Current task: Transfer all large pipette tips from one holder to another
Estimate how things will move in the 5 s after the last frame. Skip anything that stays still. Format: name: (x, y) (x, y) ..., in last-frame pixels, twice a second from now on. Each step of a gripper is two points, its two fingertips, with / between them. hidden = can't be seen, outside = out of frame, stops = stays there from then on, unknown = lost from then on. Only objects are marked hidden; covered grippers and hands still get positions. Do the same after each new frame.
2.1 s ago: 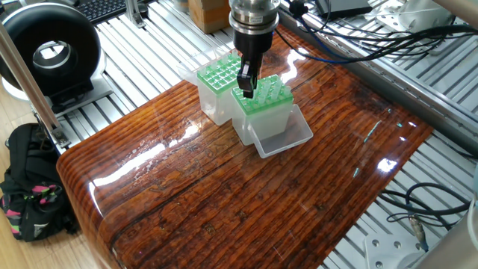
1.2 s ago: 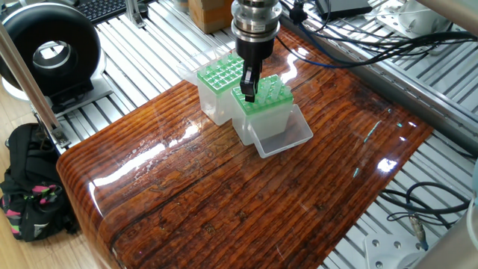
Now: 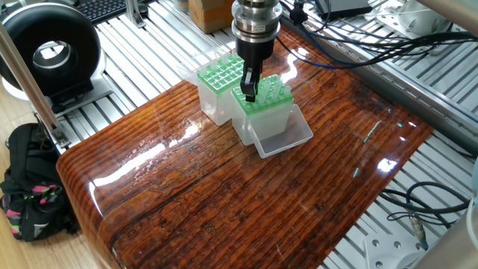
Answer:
large clear pipette tip: (248, 114) (248, 114) (248, 114) (248, 105) (249, 98) (249, 94) (249, 94) (250, 92) (254, 82) (254, 82) (252, 72)
gripper: (249, 102)/(251, 94) (248, 102)/(251, 96) (249, 101)/(251, 96) (250, 98)/(251, 95) (251, 93)/(253, 89) (248, 86)/(250, 82) (248, 80)/(250, 76) (250, 73)/(252, 69) (253, 61)/(255, 58) (253, 51)/(255, 47) (249, 37)/(251, 34)

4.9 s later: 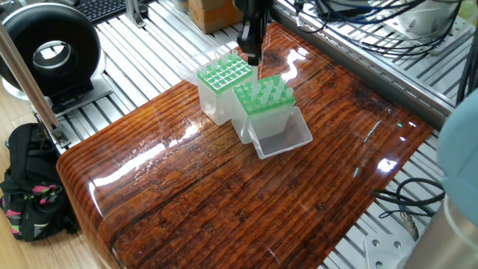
large clear pipette tip: (254, 82) (242, 31) (239, 24) (237, 30) (236, 32) (236, 32) (236, 32) (236, 32) (236, 32) (237, 36) (237, 38)
gripper: (240, 13)/(242, 9) (240, 2)/outside (239, 2)/outside (237, 11)/(238, 8) (235, 14)/(236, 11) (234, 17)/(236, 14) stops

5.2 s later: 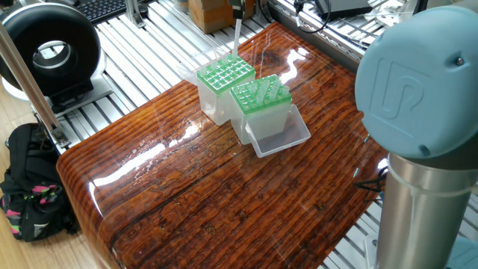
large clear pipette tip: (237, 38) (234, 67) stops
gripper: (236, 20)/(239, 15) (235, 22)/(238, 15) (237, 26)/(240, 19) (241, 50)/(244, 44) (242, 70)/(246, 63) (241, 81)/(245, 73) (241, 88)/(245, 79) (246, 92)/(251, 83) (250, 93)/(254, 85) stops

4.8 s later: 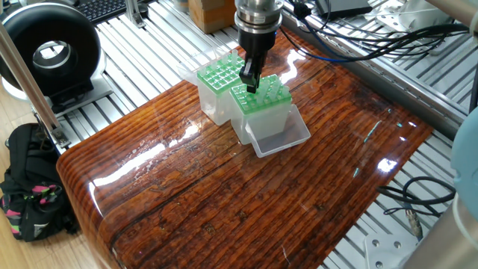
large clear pipette tip: (251, 105) (251, 105) (252, 104) (251, 96) (251, 90) (250, 86) (250, 85) (252, 76) (252, 73) (255, 61) (257, 52)
gripper: (250, 92)/(252, 88) (251, 90)/(253, 87) (252, 88)/(254, 85) (251, 79)/(253, 76) (248, 68)/(250, 66) (248, 59)/(250, 56) (252, 51)/(254, 48) (254, 42)/(256, 40) (255, 33)/(257, 31) (250, 24)/(252, 21) (236, 13)/(239, 10)

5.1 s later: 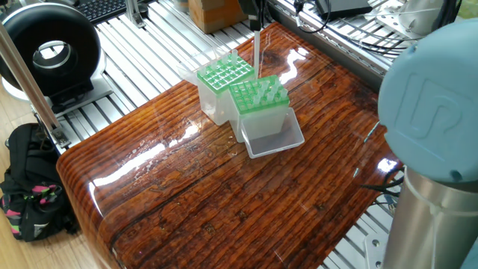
large clear pipette tip: (257, 52) (257, 52) (234, 38) (225, 32) (225, 32) (225, 32) (225, 42) stops
gripper: (244, 17)/(246, 14) (229, 11)/(232, 8) (225, 11)/(227, 9) (223, 15)/(225, 12) (224, 19)/(226, 16) (225, 21)/(227, 19) (225, 22)/(227, 20) (224, 22)/(226, 20) (224, 23)/(226, 20) stops

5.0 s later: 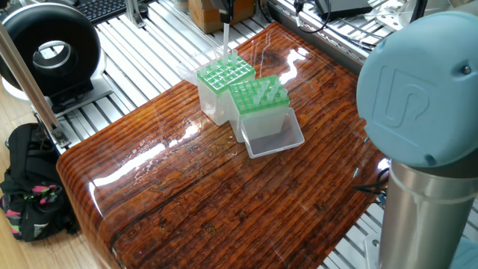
large clear pipette tip: (226, 43) (226, 43) (225, 51) (224, 72) stops
gripper: (224, 24)/(226, 21) (223, 25)/(227, 21) (223, 26)/(226, 21) (222, 27)/(227, 21) (226, 28)/(230, 22) (238, 43)/(242, 37) (246, 66)/(250, 59) (245, 75)/(250, 69) (253, 77)/(257, 69) (258, 82)/(263, 74) (256, 84)/(261, 76)

